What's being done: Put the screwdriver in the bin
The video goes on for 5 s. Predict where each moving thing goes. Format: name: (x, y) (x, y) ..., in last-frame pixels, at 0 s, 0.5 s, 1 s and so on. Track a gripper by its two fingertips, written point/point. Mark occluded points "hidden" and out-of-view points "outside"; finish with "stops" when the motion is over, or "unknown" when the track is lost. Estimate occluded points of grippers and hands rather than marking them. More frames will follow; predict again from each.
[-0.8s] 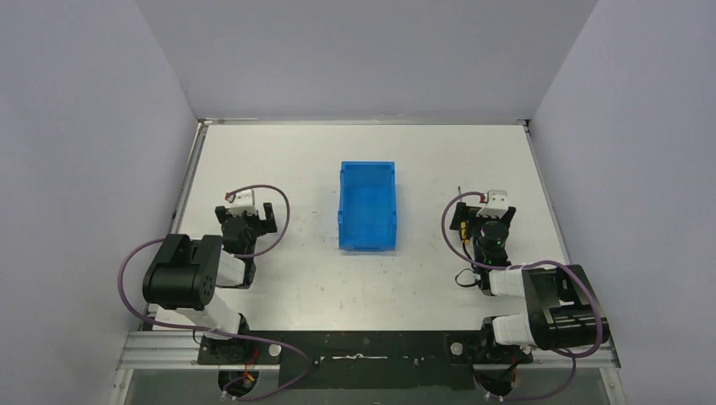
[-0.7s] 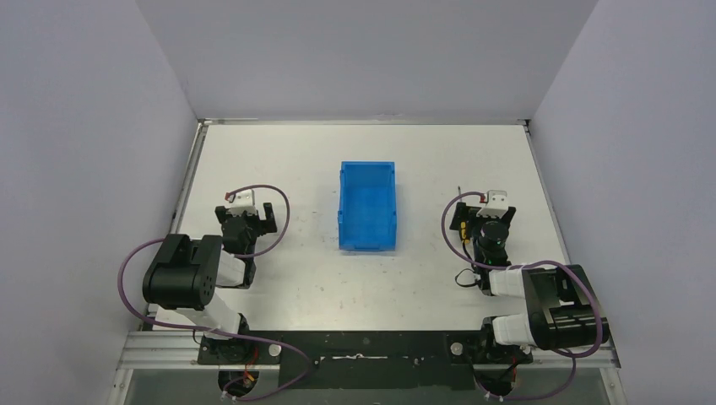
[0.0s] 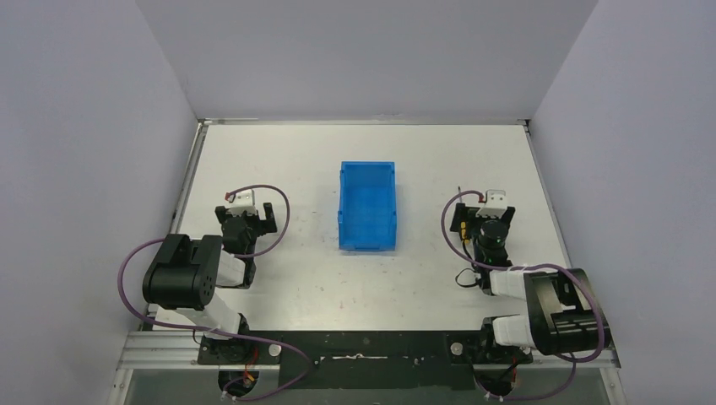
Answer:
screwdriver with black and yellow handle: (462, 216) (462, 216) (462, 216) (462, 216) (462, 216) (462, 216) (462, 216) (462, 216) (463, 217) (473, 179) (485, 138)
right gripper: (460, 205)/(512, 208) (470, 174)/(531, 176) (481, 135)/(550, 136) (494, 97)/(572, 98) (487, 94)/(563, 96) (465, 133)/(528, 132) (450, 194)/(498, 194) (452, 214)/(491, 214) (460, 218)/(472, 218) (470, 184)/(478, 184) (480, 147)/(489, 147)

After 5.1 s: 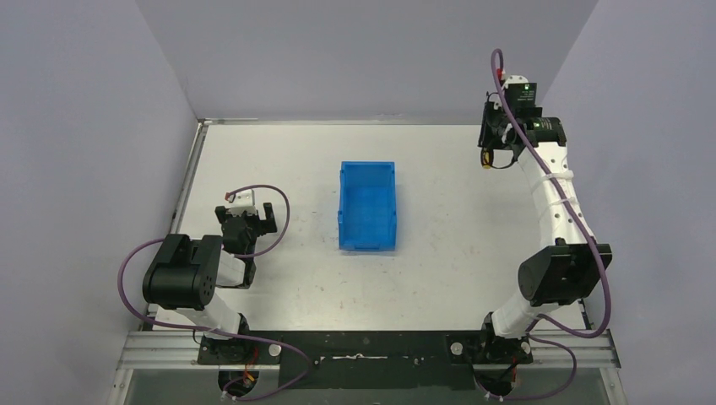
screwdriver with black and yellow handle: (487, 132) (454, 125) (409, 129) (369, 152) (366, 199) (364, 213) stops
right gripper: (482, 142)/(491, 142) (450, 137)/(459, 137) (406, 142)/(415, 142) (366, 164)/(375, 164) (362, 205)/(372, 204) (360, 219)/(370, 217) (354, 218)/(382, 216) (342, 199)/(391, 197) (330, 149)/(384, 140) (356, 132)/(410, 124) (427, 118)/(486, 115)

